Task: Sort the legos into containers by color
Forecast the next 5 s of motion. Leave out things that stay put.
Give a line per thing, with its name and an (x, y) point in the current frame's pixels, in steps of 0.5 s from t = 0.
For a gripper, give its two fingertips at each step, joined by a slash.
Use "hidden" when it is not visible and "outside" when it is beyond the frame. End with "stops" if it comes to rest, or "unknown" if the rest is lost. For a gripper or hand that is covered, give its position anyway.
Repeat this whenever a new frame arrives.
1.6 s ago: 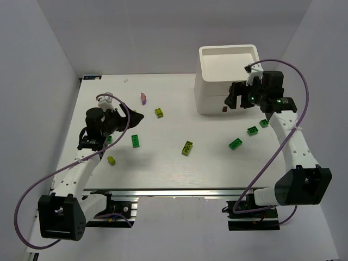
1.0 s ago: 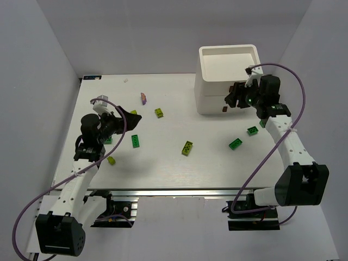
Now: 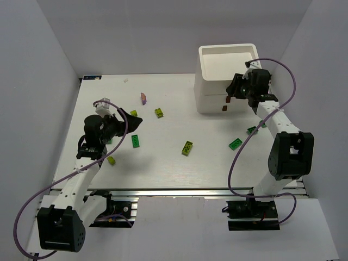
white top drawer with brown tab: (231, 86) (231, 89) (233, 92) stops
long lime lego brick: (187, 148) (187, 148) (187, 148) (187, 148) (187, 148) (187, 148) (187, 148) (186, 146) (181, 124) (203, 88) (213, 89)
robot's left gripper: (129, 123)/(141, 119) (129, 122)/(141, 118) (130, 123)/(142, 118) (132, 120)/(143, 116) (131, 127)/(141, 122) (122, 135)/(135, 127) (117, 148)/(131, 138) (117, 151)/(130, 141) (112, 155)/(125, 144) stops
robot's right gripper: (227, 89)/(234, 90) (230, 91)/(230, 91) (233, 102)/(233, 102) (220, 113)/(233, 109) (213, 145)/(214, 133) (197, 159)/(188, 144) (190, 156)/(180, 145) (188, 150)/(184, 146) (178, 131)/(176, 124) (201, 93)/(204, 87) (217, 89)/(221, 81)

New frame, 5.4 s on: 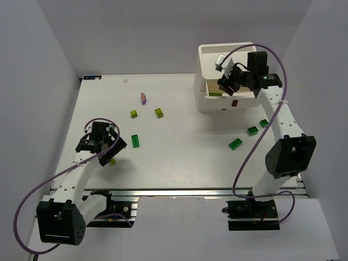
rounded lime lego brick: (111, 160) (111, 160) (113, 161) hidden (185, 82) (212, 77) (220, 90) hidden hidden hidden hidden
robot's left gripper: (110, 159)/(124, 147) (106, 167)/(119, 155) (110, 164)/(116, 158) (118, 149)/(122, 146) (164, 94)/(167, 93) (212, 80)/(214, 81) (219, 83)/(224, 86) (215, 77)/(215, 77) (129, 99)/(146, 94) (121, 133)/(138, 126) (121, 137)/(138, 129)
robot's right gripper: (219, 87)/(224, 77) (209, 89)/(212, 80) (208, 98)/(211, 89) (209, 94)/(210, 91) (219, 85)/(219, 85) (233, 80)/(233, 80) (236, 79)/(237, 79) (222, 86)/(225, 84) (177, 86)/(181, 80) (157, 115)/(167, 108) (155, 115)/(165, 110)

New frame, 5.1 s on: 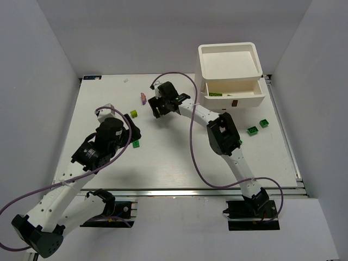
stepped lime lego brick: hidden hidden (171, 99) (209, 77) (225, 84) (224, 84) stops
robot's left gripper: (121, 137)/(138, 129) (122, 136)/(138, 129) (129, 133)/(146, 126) (137, 127)/(152, 121) (133, 119)/(148, 111) (130, 115)/(143, 107) (132, 115)/(144, 109) (131, 113)/(142, 107) (133, 114)/(139, 112) (149, 102)/(154, 100) (202, 72)/(206, 73)
robot's right gripper: (155, 115)/(164, 109) (157, 114)/(162, 111) (170, 96)/(172, 91) (214, 81)/(217, 74) (224, 90)/(227, 83) (223, 79)/(225, 76) (213, 94)/(218, 85) (213, 97)/(218, 87) (214, 96)/(219, 87) (219, 92)/(219, 92) (234, 81)/(234, 81)

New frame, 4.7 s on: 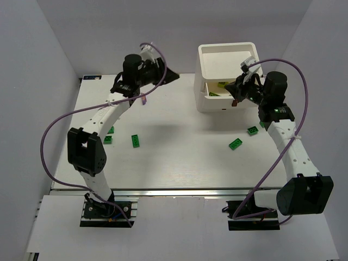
white drawer cabinet: (228, 77) (228, 77) (228, 77) (228, 77) (228, 77) (228, 73) (228, 66) stops
white top drawer with brown tab: (233, 94) (233, 94) (233, 94) (233, 94) (233, 93) (230, 88) (229, 78) (231, 73) stops
long lime lego brick: (215, 96) (215, 96) (215, 96) (215, 96) (214, 94) (213, 88) (210, 81) hidden hidden hidden hidden
stepped lime lego brick: (222, 85) (222, 85) (222, 85) (222, 85) (222, 85) hidden (225, 72) hidden hidden hidden hidden
robot's left gripper: (174, 77)/(178, 76) (209, 81)/(213, 81) (215, 86)/(223, 86) (211, 73)/(211, 73) (146, 100)/(160, 96) (137, 125)/(151, 118) (137, 128)/(151, 121) (139, 128)/(153, 122) (139, 128)/(153, 121) stops
robot's right gripper: (225, 85)/(225, 85) (237, 80)/(237, 80) (238, 82)/(239, 82) (228, 95)/(228, 95) (221, 107)/(221, 107) (219, 101)/(219, 101) (222, 93)/(222, 93) (224, 91)/(224, 91) (227, 81)/(227, 81) (220, 83)/(224, 69) (220, 75)/(226, 59)

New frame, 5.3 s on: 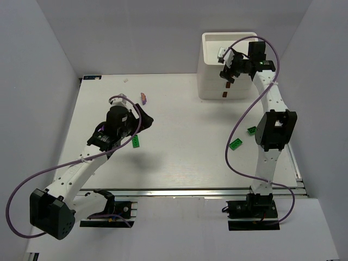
white drawer cabinet: (229, 66) (230, 70) (231, 75) stops
white top drawer with brown tab: (230, 71) (232, 76) (234, 81) stops
white middle drawer with brown tab: (228, 84) (230, 89) (231, 94) (232, 96) (233, 97) (233, 97) (233, 97) (233, 97) (232, 96) (233, 98) (233, 101)
robot's right gripper: (221, 76)/(226, 61) (224, 71)/(225, 66) (227, 77)/(228, 73) (230, 87)/(230, 77) (230, 73)/(242, 58) (231, 108)/(235, 105) (230, 109)/(242, 108) (229, 96)/(238, 96) (233, 96)/(233, 96) (234, 101)/(234, 101) (235, 109)/(235, 109)

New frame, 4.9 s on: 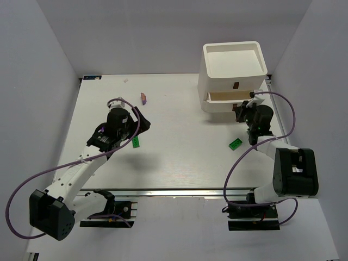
long dark green lego brick: (235, 144) (235, 144) (235, 144) (235, 144) (235, 144) (235, 144) (236, 143) (224, 121) (220, 110) (220, 107) (220, 104)
robot's left gripper: (134, 130)/(149, 123) (135, 131)/(150, 125) (133, 135)/(148, 129) (130, 138)/(146, 132) (129, 138)/(145, 132) (129, 138)/(145, 132) (129, 138)/(145, 132) (129, 140)/(145, 134) (130, 140)/(146, 134) (130, 142)/(146, 135) (128, 152)/(142, 148)
robot's right gripper: (235, 108)/(235, 108) (226, 114)/(238, 112) (219, 134)/(227, 123) (233, 141)/(230, 129) (238, 156)/(232, 142) (236, 149)/(231, 137) (238, 147)/(235, 142) (223, 126)/(222, 120) (220, 100)/(222, 93) (219, 100)/(224, 89) (223, 85)/(227, 80)

